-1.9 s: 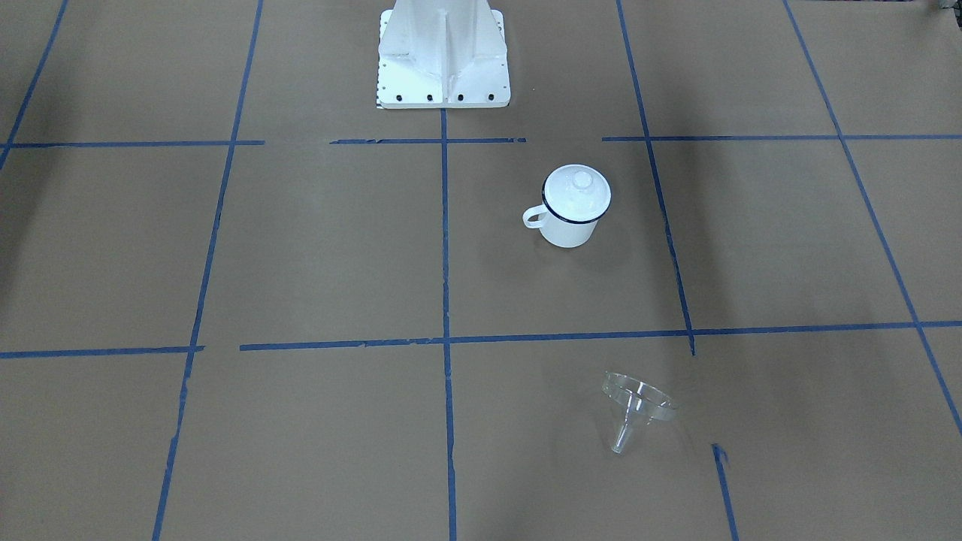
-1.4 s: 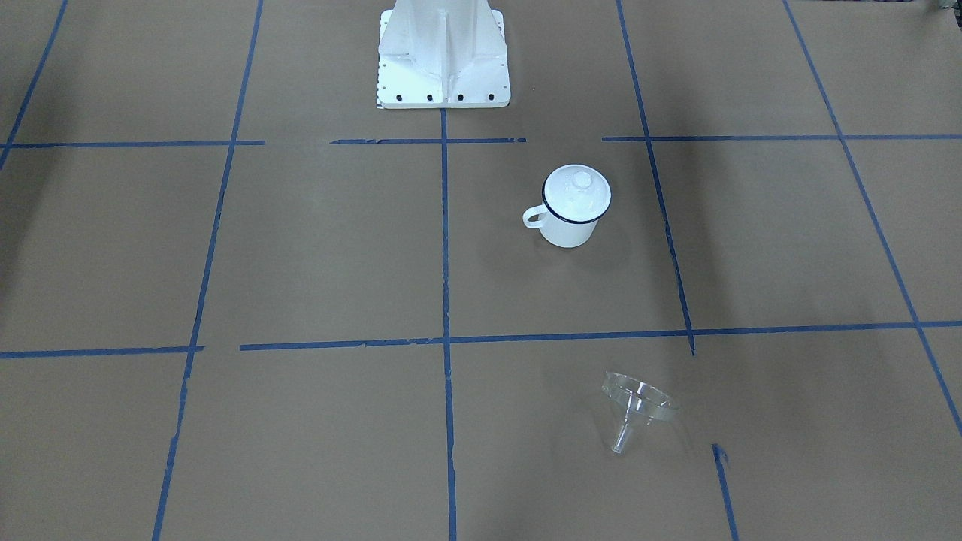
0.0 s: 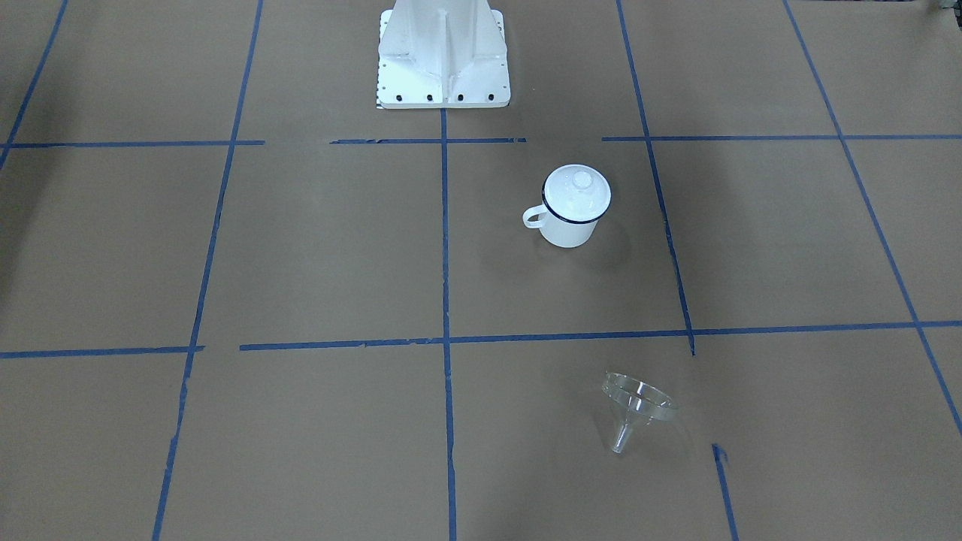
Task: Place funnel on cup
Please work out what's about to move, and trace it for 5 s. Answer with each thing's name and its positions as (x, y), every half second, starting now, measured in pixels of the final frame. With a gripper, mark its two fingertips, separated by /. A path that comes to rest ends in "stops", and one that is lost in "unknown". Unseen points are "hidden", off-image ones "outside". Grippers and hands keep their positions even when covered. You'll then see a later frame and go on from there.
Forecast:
white round lid with knob: (577, 191) (577, 191) (577, 191) (577, 191) (577, 191) (577, 191) (575, 192) (583, 189) (612, 174) (641, 159) (658, 154)
robot's left gripper: outside/(911, 201) (777, 216)/(722, 204) (660, 194)/(605, 192) (618, 184)/(566, 187) (608, 185)/(564, 188) (603, 186)/(563, 189) (594, 188)/(560, 190) (588, 189)/(568, 190) (615, 166)/(594, 166) (684, 132)/(662, 128) (666, 152)/(647, 150)

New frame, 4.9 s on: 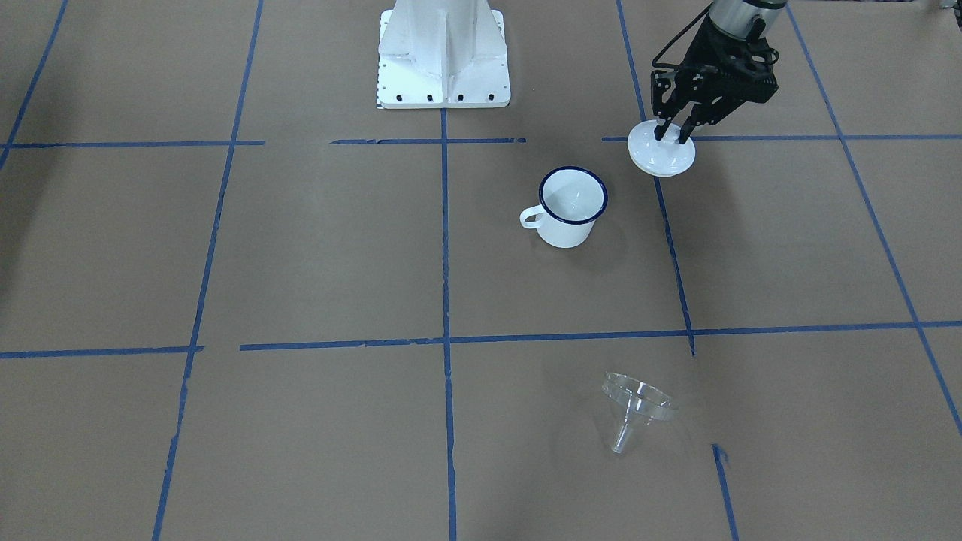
white round lid with knob: (661, 149) (649, 167) (637, 185) stops
clear funnel: (634, 406) (634, 406) (634, 406) (634, 406) (634, 406) (634, 406) (634, 406) (634, 405) (633, 404) (632, 403) (631, 381)
robot's left gripper: (676, 143)/(656, 140) (651, 168)/(633, 167) (649, 181)/(632, 180) (649, 184)/(632, 182) (656, 182)/(622, 180) (684, 189)/(636, 185) (671, 252)/(643, 262) (636, 350)/(627, 372) (632, 378)/(624, 402) (629, 398)/(625, 410) (628, 404)/(627, 405)

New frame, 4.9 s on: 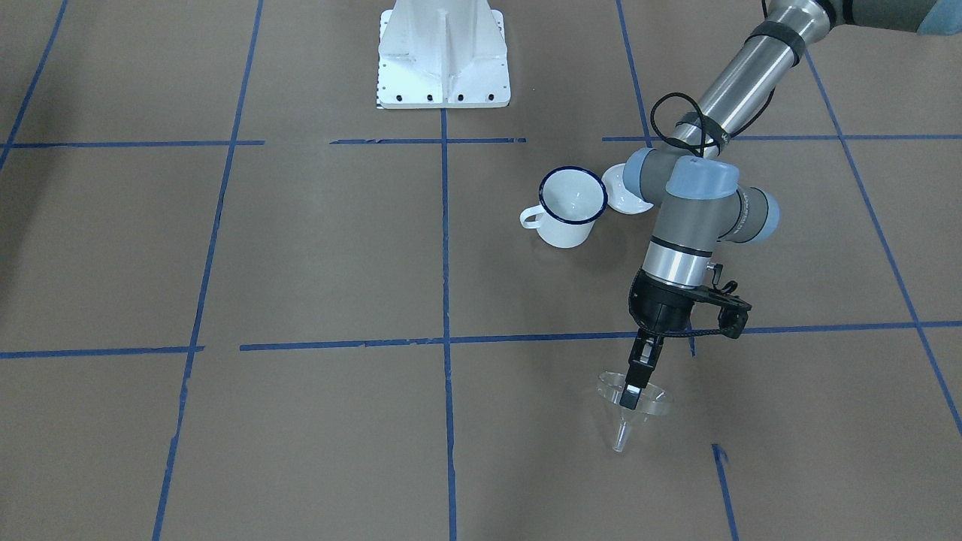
clear funnel: (631, 403) (629, 328) (627, 254) (625, 180) (609, 181) (592, 186) (574, 192) stops
robot's left gripper: (629, 405)/(628, 406) (610, 381)/(609, 382) (578, 285)/(577, 286) (591, 192)/(589, 193) (578, 178)/(575, 179) (553, 194)/(551, 195) (546, 197)/(544, 198) (544, 196)/(541, 197) (561, 186)/(524, 194) (681, 201)/(622, 197) (918, 217)/(851, 204)

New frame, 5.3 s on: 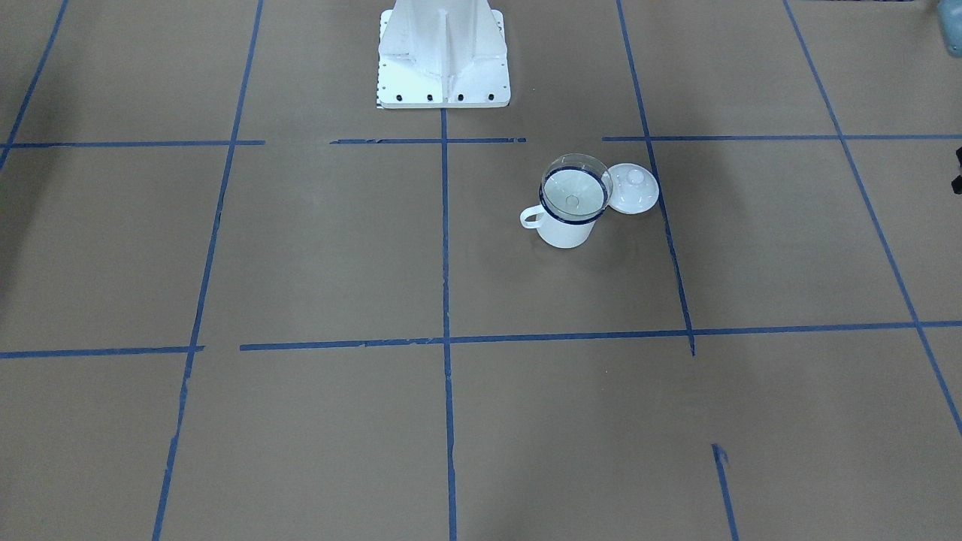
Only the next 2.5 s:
robot's left gripper: outside/(951, 188) outside outside stops

